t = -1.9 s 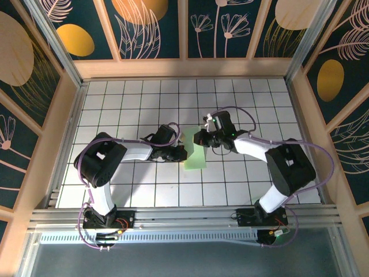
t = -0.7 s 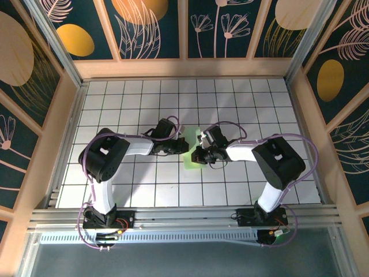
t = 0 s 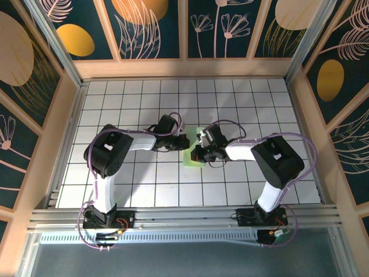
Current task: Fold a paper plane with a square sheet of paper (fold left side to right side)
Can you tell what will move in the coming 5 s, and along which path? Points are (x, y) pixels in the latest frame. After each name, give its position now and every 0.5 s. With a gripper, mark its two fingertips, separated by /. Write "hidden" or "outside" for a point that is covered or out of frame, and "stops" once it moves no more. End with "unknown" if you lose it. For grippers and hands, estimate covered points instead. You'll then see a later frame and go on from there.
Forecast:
robot's left gripper: (188, 146)/(188, 146) (184, 132)/(184, 132) (182, 128)/(182, 128) (184, 136)/(184, 136) (189, 134)/(189, 134) (188, 130)/(189, 130) (182, 123)/(182, 123) (185, 139)/(185, 139) (186, 149)/(186, 149) stops
robot's right gripper: (192, 159)/(192, 159) (192, 158)/(192, 158) (192, 158)/(192, 158) (193, 158)/(194, 158) (193, 158)/(194, 158) (194, 158)/(194, 158) (193, 158)/(194, 158) (193, 157)/(193, 157) (193, 157)/(193, 157) (195, 153)/(201, 154) (203, 161)/(209, 164)

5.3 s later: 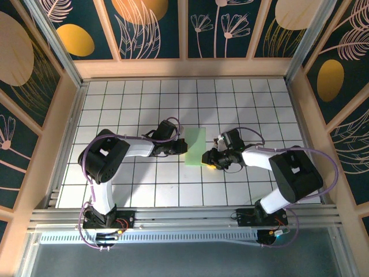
robot's left gripper: (186, 149)/(186, 149) (186, 149)/(186, 149) (186, 149)/(186, 149) (186, 149)/(186, 149) (180, 146)/(185, 146) (191, 158)/(202, 165) (193, 156)/(205, 164) (198, 159)/(198, 159) (201, 155)/(201, 155) (203, 157)/(203, 157) (200, 159)/(200, 159)
robot's right gripper: (202, 162)/(207, 165) (201, 160)/(205, 163) (199, 153)/(203, 156) (199, 146)/(202, 148) (201, 147)/(201, 147) (202, 148)/(202, 148) (202, 148)/(202, 148) (202, 146)/(203, 146) (214, 138)/(217, 140) (208, 160)/(208, 160) (208, 163)/(208, 163)

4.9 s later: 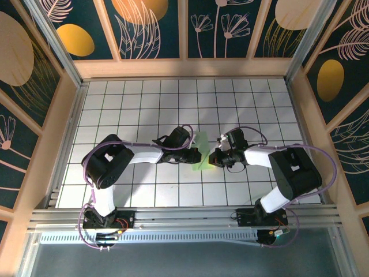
robot's left gripper: (201, 159)/(201, 159) (197, 158)/(197, 158) (194, 157)/(194, 157) stops
robot's right gripper: (208, 162)/(208, 162) (208, 162)/(208, 162) (208, 162)/(208, 162) (208, 162)/(208, 162) (208, 162)/(208, 163) (208, 162)/(208, 162) (207, 162)/(208, 162) (207, 162)/(207, 162) (207, 162)/(207, 162) (203, 155)/(203, 155) (196, 154)/(196, 154)

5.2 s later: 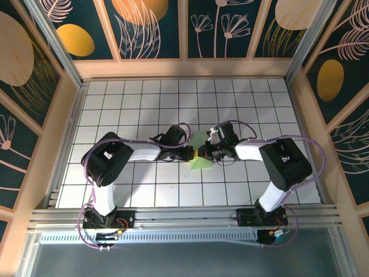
robot's left gripper: (193, 156)/(193, 156) (193, 156)/(193, 156) (188, 151)/(193, 151) (191, 158)/(192, 158) (195, 166)/(196, 166) stops
robot's right gripper: (197, 155)/(197, 155) (199, 158)/(199, 158) (199, 158)/(199, 158) (199, 158)/(199, 158) (199, 158)/(199, 158) (199, 158)/(199, 158) (199, 158)/(199, 158) (198, 154)/(198, 154) (199, 156)/(199, 156) (203, 153)/(203, 153) (209, 145)/(209, 145)

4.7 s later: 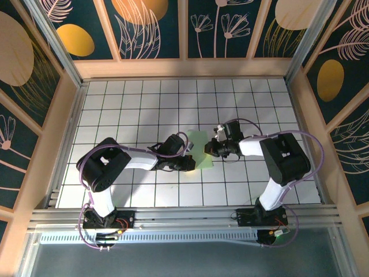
robot's left gripper: (194, 167)/(194, 167) (194, 167)/(194, 167) (194, 166)/(194, 166) (195, 162)/(195, 162) (196, 159)/(196, 159) (197, 160)/(197, 160) (196, 162)/(196, 162) (196, 166)/(196, 166) (193, 169)/(193, 169) (191, 166)/(191, 166) (198, 160)/(198, 160)
robot's right gripper: (204, 151)/(204, 151) (213, 141)/(213, 141) (200, 147)/(200, 147) stops

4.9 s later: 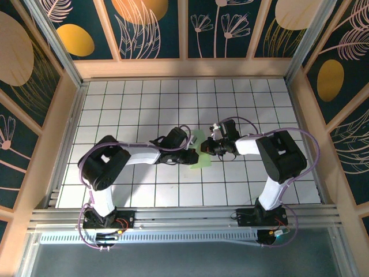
robot's left gripper: (198, 160)/(198, 160) (197, 161)/(197, 161) (192, 167)/(192, 167) (179, 155)/(183, 155) (183, 150)/(190, 150) (189, 150)/(191, 150) (188, 146)/(188, 146) (187, 147)/(187, 147) (186, 147)/(186, 147) (185, 147)/(185, 147) (180, 144)/(185, 143)
robot's right gripper: (201, 150)/(201, 150) (201, 150)/(201, 150) (201, 150)/(201, 150) (200, 139)/(207, 142) (210, 135)/(221, 140) (211, 137)/(222, 142) (205, 142)/(213, 145) (197, 143)/(205, 146) (194, 140)/(200, 143) (192, 141)/(197, 143) (194, 143)/(194, 143)

